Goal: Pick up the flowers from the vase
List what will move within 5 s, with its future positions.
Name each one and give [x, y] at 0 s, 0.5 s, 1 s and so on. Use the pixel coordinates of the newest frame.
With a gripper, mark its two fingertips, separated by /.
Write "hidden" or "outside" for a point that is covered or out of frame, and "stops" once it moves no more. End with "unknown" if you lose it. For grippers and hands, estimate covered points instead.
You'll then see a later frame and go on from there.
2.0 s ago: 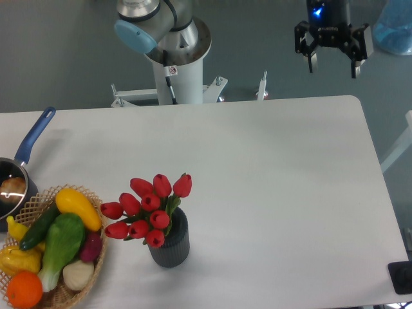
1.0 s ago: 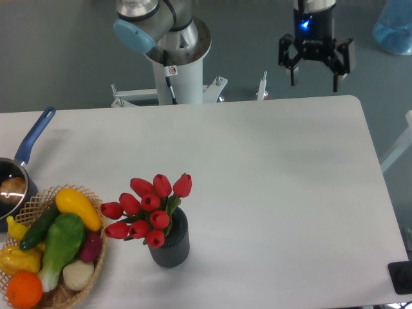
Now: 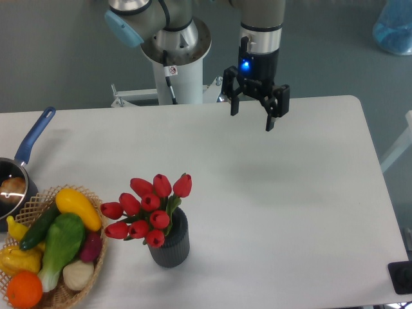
gripper: [266, 129]/[233, 115] [243, 144]/[210, 127] [239, 151]/[206, 132] [232, 158]/[200, 138] [221, 172]/[190, 149] [213, 175]/[182, 149] [210, 175]/[179, 149] [205, 183]/[177, 156] [208, 193]/[180, 166] [209, 207]/[180, 178] [205, 219]/[177, 188]

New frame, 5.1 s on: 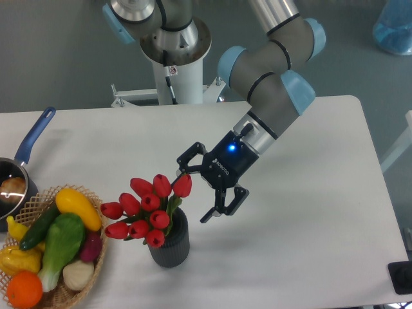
red tulip bouquet: [150, 213] [150, 213] [150, 213] [150, 213] [149, 213] [148, 211] [147, 209] [147, 206] [149, 197] [148, 185] [150, 172]
gripper: [202, 220]/[174, 189] [186, 225]/[161, 192] [180, 225]/[156, 193] [174, 230]/[151, 197] [165, 232]/[144, 200] [159, 228]/[145, 208] [153, 222]/[148, 215] [155, 221]/[151, 214] [154, 218]/[150, 211] [153, 207]/[147, 199] [154, 194]/[148, 187]

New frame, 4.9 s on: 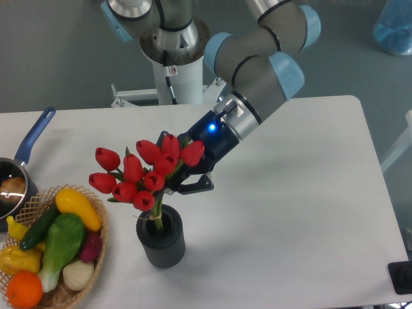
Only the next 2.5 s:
red tulip bouquet: [149, 176] [154, 157] [176, 138] [203, 120] [281, 127] [339, 141]
gripper: [153, 199]/[147, 192] [157, 180]/[151, 173] [170, 164]/[163, 156] [207, 147]/[199, 141] [293, 154]/[283, 150] [346, 157]/[336, 155]

